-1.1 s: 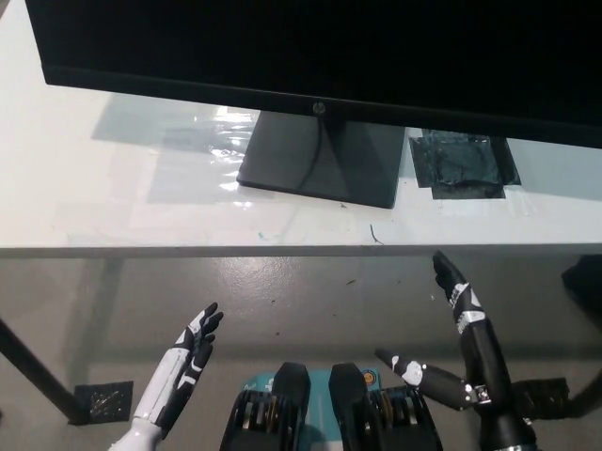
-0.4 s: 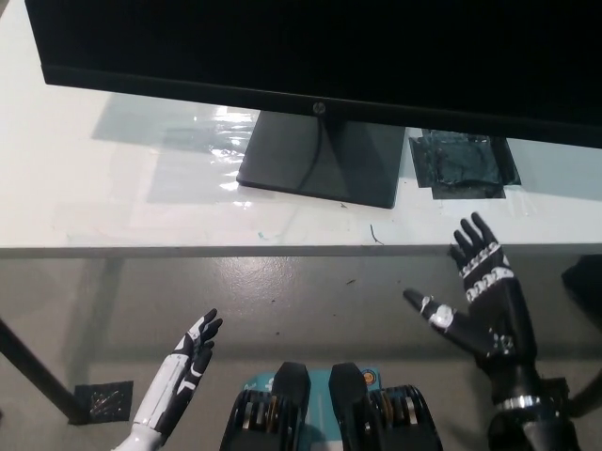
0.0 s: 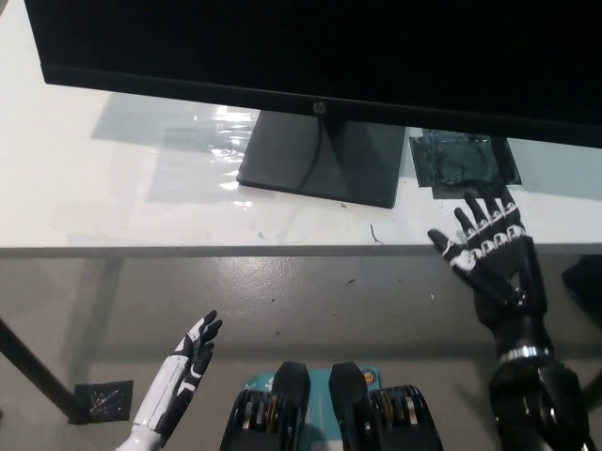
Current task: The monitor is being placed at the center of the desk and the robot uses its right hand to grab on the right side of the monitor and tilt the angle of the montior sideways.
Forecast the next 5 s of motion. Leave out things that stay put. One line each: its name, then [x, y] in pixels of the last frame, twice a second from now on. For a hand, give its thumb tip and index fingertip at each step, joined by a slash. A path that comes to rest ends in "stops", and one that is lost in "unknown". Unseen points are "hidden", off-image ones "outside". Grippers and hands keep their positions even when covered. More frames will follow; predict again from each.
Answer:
black HP monitor: [322, 71] [322, 71] [322, 71] [322, 71] [321, 71] [316, 69] [311, 66] [309, 64] [307, 62] stops
left robot hand: [209, 351]/[214, 312] [209, 353]/[214, 314] [213, 357]/[220, 316] [214, 357]/[220, 316] [214, 357]/[221, 316] [214, 358]/[221, 316] [215, 358]/[221, 316] [216, 359]/[223, 317] [217, 358]/[223, 316] stops
right robot hand: [431, 232]/[500, 185] [467, 195]/[489, 158] [460, 148]/[454, 133] [453, 125]/[451, 123] [453, 115]/[451, 117] [448, 109]/[446, 112] [439, 85]/[440, 96] [430, 45]/[433, 71] [427, 42]/[432, 67] [425, 37]/[434, 62] [426, 36]/[435, 60]

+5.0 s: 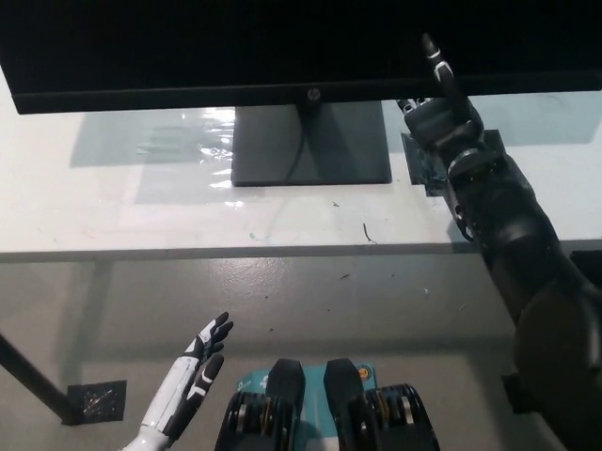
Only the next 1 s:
right robot hand: [426, 36]/[435, 60] [442, 160]/[453, 148] [480, 293]/[522, 238]

